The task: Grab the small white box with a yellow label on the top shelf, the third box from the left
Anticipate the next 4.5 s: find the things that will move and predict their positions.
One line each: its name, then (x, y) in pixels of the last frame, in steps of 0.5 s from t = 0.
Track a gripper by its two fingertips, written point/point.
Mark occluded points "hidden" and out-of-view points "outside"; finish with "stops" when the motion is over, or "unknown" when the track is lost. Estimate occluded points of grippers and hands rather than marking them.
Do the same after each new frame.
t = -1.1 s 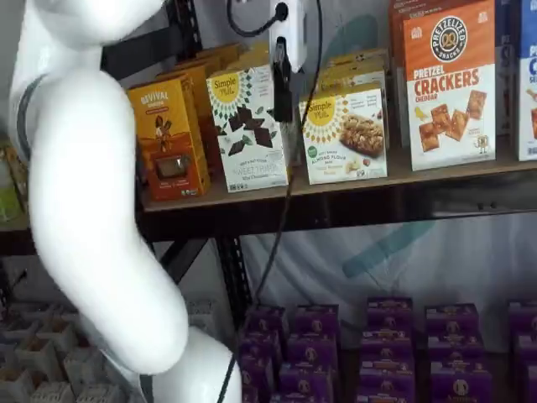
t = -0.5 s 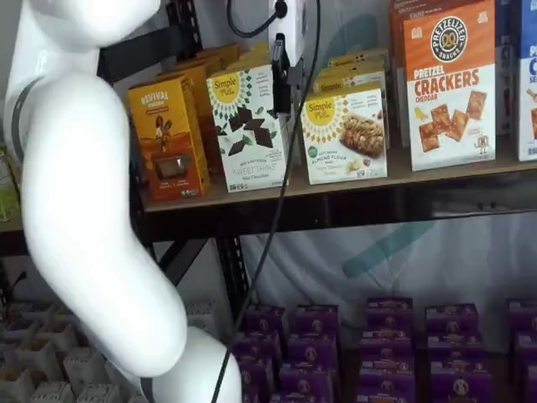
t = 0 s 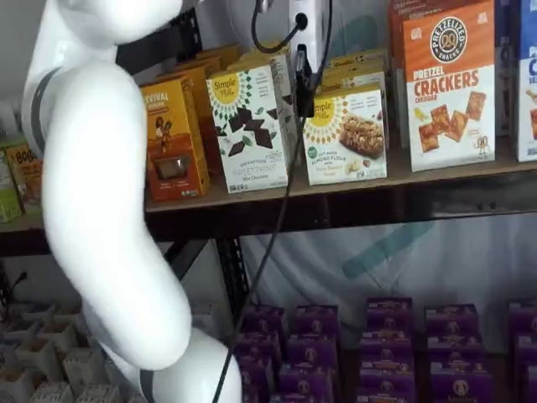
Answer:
white and yellow almond flour bar box: (343, 134) (343, 134) (343, 134) (343, 134) (343, 134) (343, 134) (343, 134) (342, 134) (336, 135) (327, 139)
gripper: (305, 113)/(314, 85) (319, 119)/(326, 94) (326, 122)/(332, 102) (327, 124)/(333, 106) (327, 123)/(332, 109) (327, 122)/(331, 111) (328, 121)/(330, 113) (326, 120)/(329, 112) (319, 118)/(322, 111) (312, 121)/(315, 115)

